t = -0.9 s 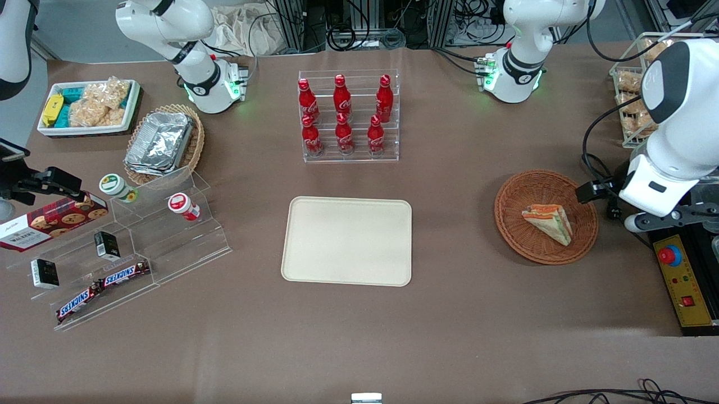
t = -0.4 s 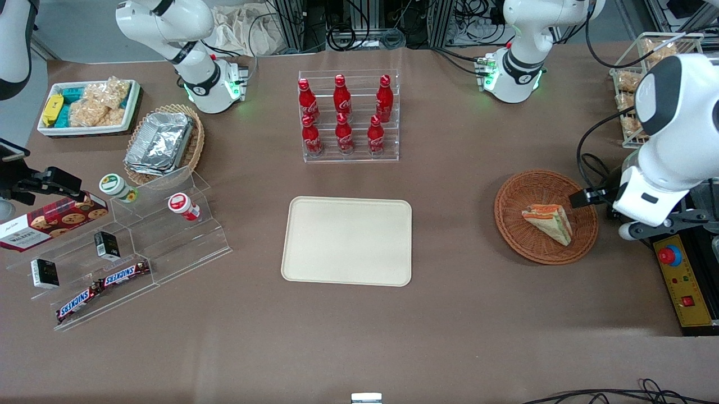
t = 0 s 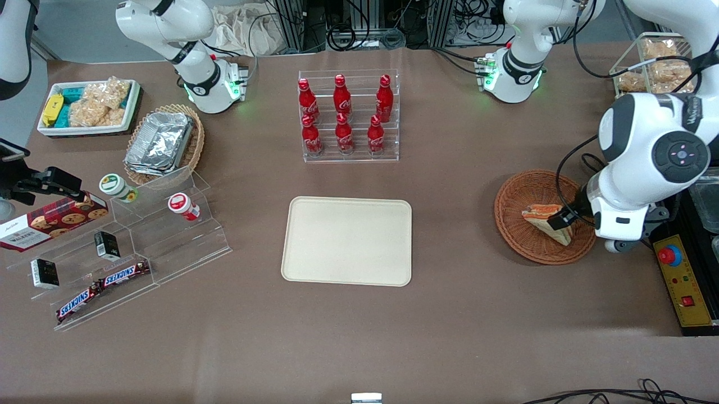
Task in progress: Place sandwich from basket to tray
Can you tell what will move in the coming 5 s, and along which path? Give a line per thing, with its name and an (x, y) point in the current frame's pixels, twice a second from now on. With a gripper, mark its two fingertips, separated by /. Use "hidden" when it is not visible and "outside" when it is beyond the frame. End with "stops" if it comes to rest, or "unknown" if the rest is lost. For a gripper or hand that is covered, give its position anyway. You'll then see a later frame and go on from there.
wrapped triangular sandwich: (548, 222) (548, 222) (548, 222) (548, 222) (547, 222) (548, 219) (499, 220) (456, 221) hidden (395, 249) (395, 249)
gripper: (558, 227)/(585, 204) (561, 234)/(577, 207) (561, 231)/(574, 204) (554, 232)/(566, 207) (553, 227)/(557, 216) (556, 223)/(559, 218) (534, 217)/(539, 214) (442, 219)/(448, 218) (399, 242)/(404, 242) (382, 245)/(401, 247) (401, 234)/(436, 234)

